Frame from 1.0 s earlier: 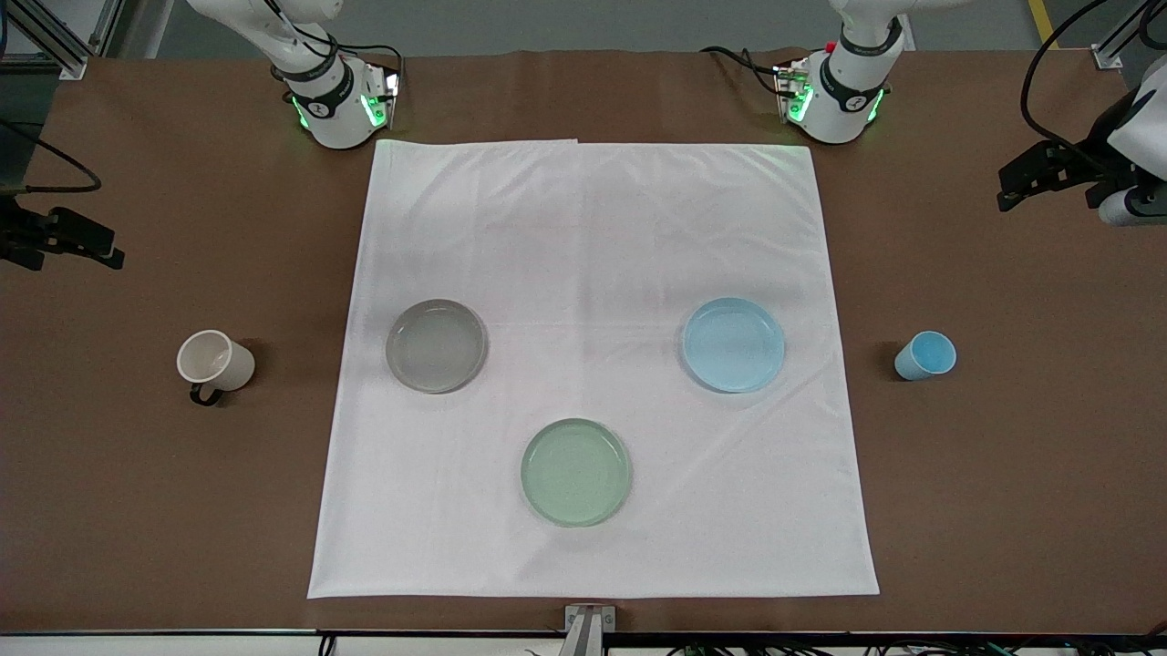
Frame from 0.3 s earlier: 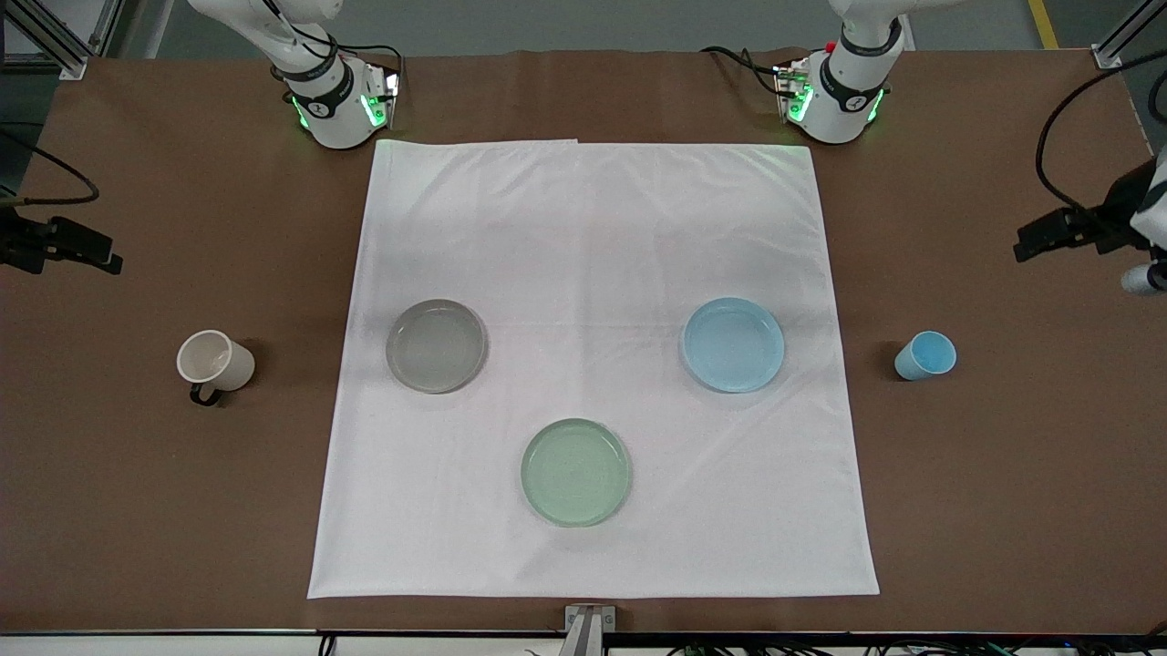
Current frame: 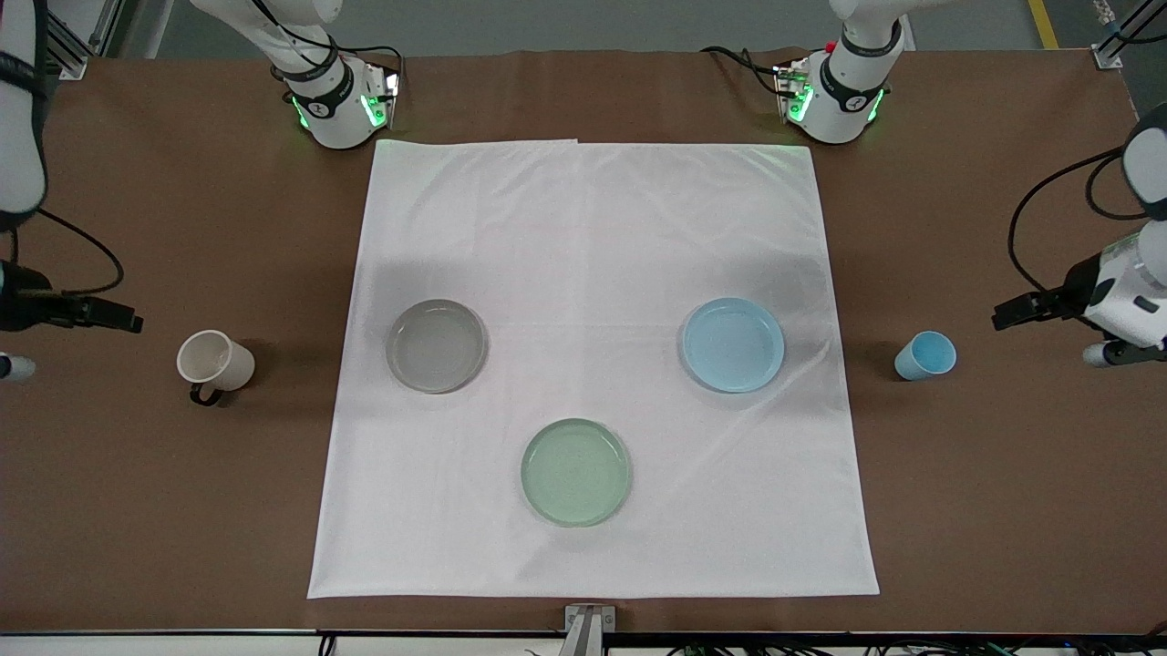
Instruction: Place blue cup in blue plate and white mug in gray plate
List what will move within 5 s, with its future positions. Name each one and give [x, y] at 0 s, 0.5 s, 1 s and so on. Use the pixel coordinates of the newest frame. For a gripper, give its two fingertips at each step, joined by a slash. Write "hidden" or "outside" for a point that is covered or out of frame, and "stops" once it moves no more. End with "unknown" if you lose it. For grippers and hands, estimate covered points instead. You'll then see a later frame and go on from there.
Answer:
blue cup: [924, 355] [924, 355] [924, 355] [876, 364] [774, 353] [746, 336] [749, 340] [757, 346] stops
white mug with black handle: [215, 363] [215, 363] [215, 363] [215, 363] [215, 363] [211, 360] [272, 334] [385, 317] [428, 328] stops
robot's left gripper: [998, 324]/[1058, 314] [947, 350]/[991, 343] [934, 358]/[948, 356] [910, 370]/[911, 370] [786, 350]/[787, 349] [749, 333]/[755, 331] [787, 373]/[826, 356] [930, 361]/[995, 340] [1011, 249]/[1091, 246] [1000, 195]/[1077, 192] [992, 196]/[1067, 193]
robot's right gripper: [75, 320]/[137, 325] [138, 385]/[189, 390] [162, 392]/[208, 397] [181, 391]/[210, 394] [189, 394]/[204, 396] [192, 396]/[202, 397] [229, 370]/[240, 370] [394, 345]/[405, 345] [417, 367]/[427, 367] stops

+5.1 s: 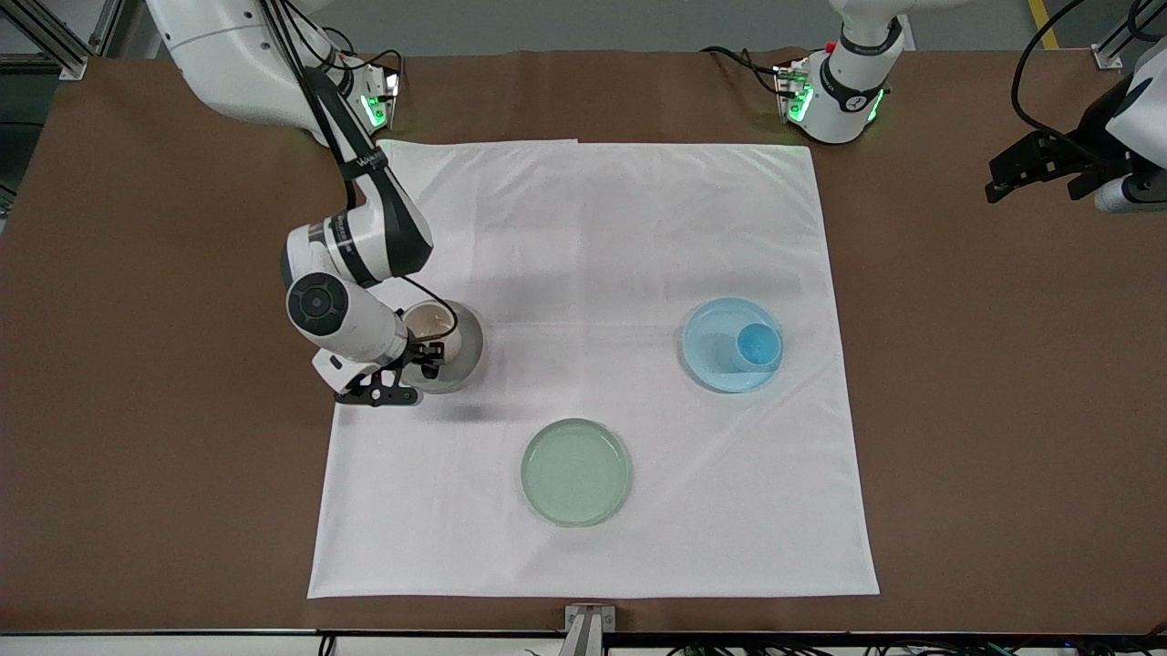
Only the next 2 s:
robot's left gripper: [991, 197]/[1066, 194] [988, 198]/[1063, 196] [989, 200]/[1064, 198] [965, 200]/[1043, 196] [974, 201]/[1051, 197]
robot's right gripper: [404, 362]/[434, 362] [251, 257]/[311, 261] [137, 242]/[196, 245] [75, 252]/[142, 255] [41, 272]/[113, 276]

